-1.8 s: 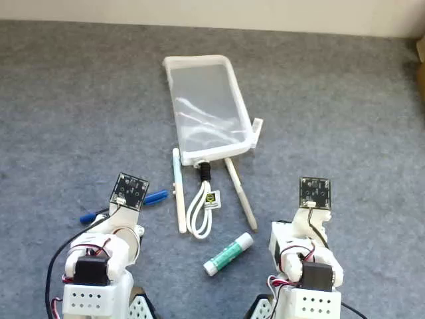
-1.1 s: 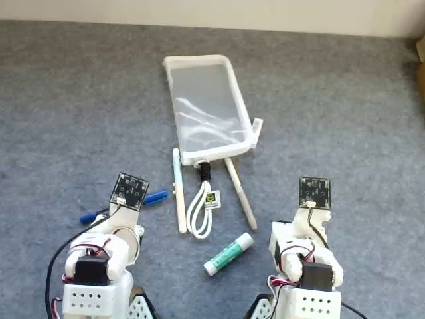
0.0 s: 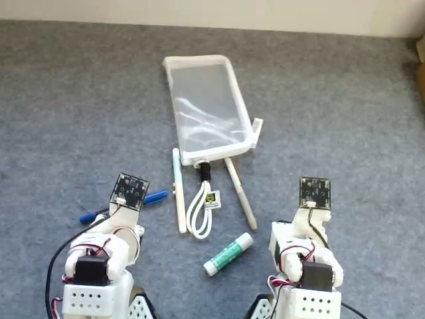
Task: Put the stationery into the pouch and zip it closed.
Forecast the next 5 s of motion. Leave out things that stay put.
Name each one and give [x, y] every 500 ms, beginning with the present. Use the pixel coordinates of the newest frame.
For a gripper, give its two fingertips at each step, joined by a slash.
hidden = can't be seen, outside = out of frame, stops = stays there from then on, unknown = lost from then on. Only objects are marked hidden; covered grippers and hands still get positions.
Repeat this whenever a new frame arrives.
right gripper: [288, 228]/[292, 228] [288, 225]/[293, 225] [293, 203]/[298, 203] [289, 179]/[294, 179] [277, 163]/[282, 162] [251, 159]/[258, 157] [211, 171]/[223, 166] [200, 172]/[217, 165] [200, 172]/[214, 167] [202, 172]/[211, 169] [201, 168]/[209, 165]

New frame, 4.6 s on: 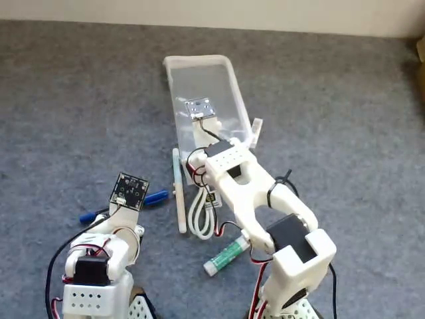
translucent white zipper pouch: [208, 110] [207, 108] [208, 108] [209, 109] [209, 110] [209, 111] [206, 114] [203, 121] [201, 125] [198, 125] [197, 126]
white looped cable zipper pull: [203, 202] [203, 198] [204, 197] [203, 195] [202, 193] [202, 193] [199, 199] [198, 209] [196, 215] [196, 219] [197, 221]
left gripper: [120, 223]/[125, 224] [120, 223]/[125, 224] [120, 223]/[125, 224] [120, 222]/[125, 223] [117, 199]/[134, 202] [122, 176]/[158, 179] [134, 168]/[175, 173] [142, 166]/[180, 174] [143, 163]/[181, 173] [140, 162]/[177, 171] [136, 170]/[174, 176]
right gripper: [202, 172]/[210, 169] [201, 166]/[209, 164] [200, 163]/[208, 160] [199, 159]/[207, 156] [198, 157]/[207, 154] [197, 157]/[206, 155] [193, 163]/[202, 160] [189, 172]/[197, 169] [185, 178]/[194, 175] [183, 182]/[193, 178] [184, 184]/[194, 181]

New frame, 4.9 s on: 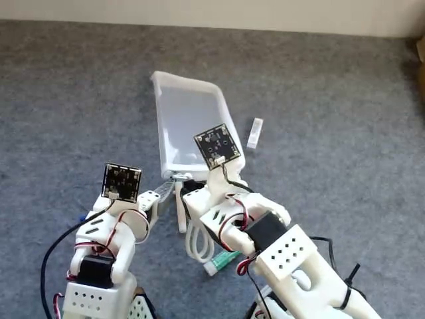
translucent white zipper pouch: [198, 128] [193, 121] [196, 131] [192, 133] [187, 134] [182, 132] [178, 132] [185, 136] [193, 143] [190, 145] [180, 153]
white looped cable zipper pull: [197, 221] [197, 221] [201, 227] [201, 228] [207, 222] [221, 213] [233, 207] [231, 208] [226, 215] [226, 221] [223, 227]
left gripper: [139, 170]/[176, 177] [126, 168]/[165, 171] [125, 170]/[164, 175] [133, 172]/[159, 179] [139, 174]/[149, 177] [139, 173]/[144, 175] [135, 172]/[141, 174] [132, 172]/[139, 174] [127, 170]/[159, 177] [120, 171]/[150, 177] [121, 174]/[137, 178]
right gripper: [184, 184]/[194, 181] [184, 184]/[194, 181] [183, 193]/[193, 189] [182, 195]/[192, 190] [190, 189]/[199, 184] [209, 178]/[219, 173] [225, 172]/[235, 168] [220, 174]/[230, 169] [207, 184]/[218, 177] [209, 189]/[219, 183] [202, 196]/[212, 189]

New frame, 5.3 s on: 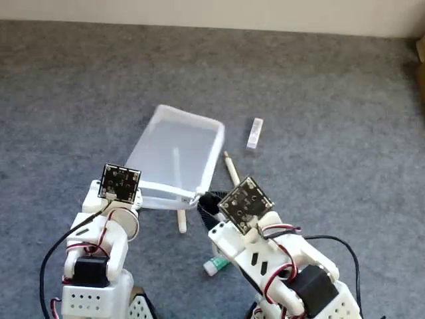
translucent white zipper pouch: [175, 158] [167, 166] [157, 173] [154, 166] [153, 160] [153, 156] stops
white looped cable zipper pull: [221, 231] [222, 242] [216, 243] [205, 215] [201, 193] [203, 182] [203, 175] stops
pastel blue and cream pen: [179, 191] [179, 191] [179, 193] [180, 198] stops
left gripper: [122, 175]/[129, 178] [116, 180]/[121, 182] [105, 178]/[110, 180] [104, 169]/[108, 171] [103, 163]/[107, 163] [104, 161]/[108, 161] stops
right gripper: [199, 201]/[208, 193] [204, 197]/[232, 175] [224, 183]/[253, 165] [233, 178]/[260, 165] [240, 173]/[266, 164] [245, 163]/[270, 156] [247, 150]/[271, 145] [247, 143]/[269, 140] [247, 138]/[268, 136] [248, 138]/[268, 137] [249, 140]/[268, 141]

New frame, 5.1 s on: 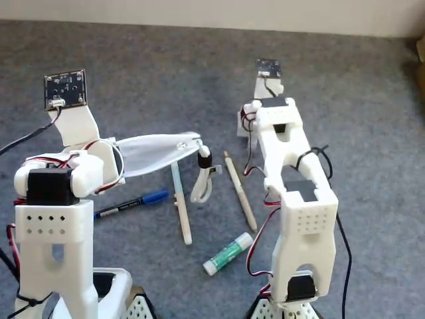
small white eraser: [255, 134] [255, 150] [257, 160] [256, 159] [258, 156] [264, 154] [263, 151] [258, 147] [251, 140] [244, 133] [212, 132]
right gripper: [250, 141]/[268, 142] [250, 152]/[263, 152] [252, 161]/[262, 159] [251, 158]/[262, 157] [253, 153]/[264, 152] [257, 148]/[269, 147] [256, 147]/[270, 145] [251, 148]/[266, 144] [242, 140]/[259, 135] [234, 132]/[253, 126] [200, 130]/[221, 123]

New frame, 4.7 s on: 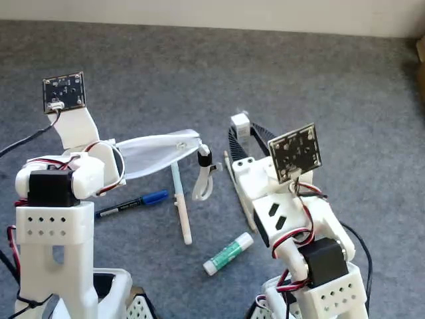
small white eraser: [242, 130] [192, 133] [160, 145] [147, 149] [143, 144] [149, 145] [139, 152] [132, 154] [131, 154] [131, 153] [128, 153]
right gripper: [230, 129]/[250, 123] [180, 131]/[201, 122] [147, 144]/[165, 131] [135, 149]/[151, 137] [131, 144]/[146, 131] [137, 145]/[151, 130] [140, 146]/[158, 123] [151, 159]/[171, 134] [187, 162]/[202, 145] [222, 164]/[232, 155] [233, 172]/[242, 166]

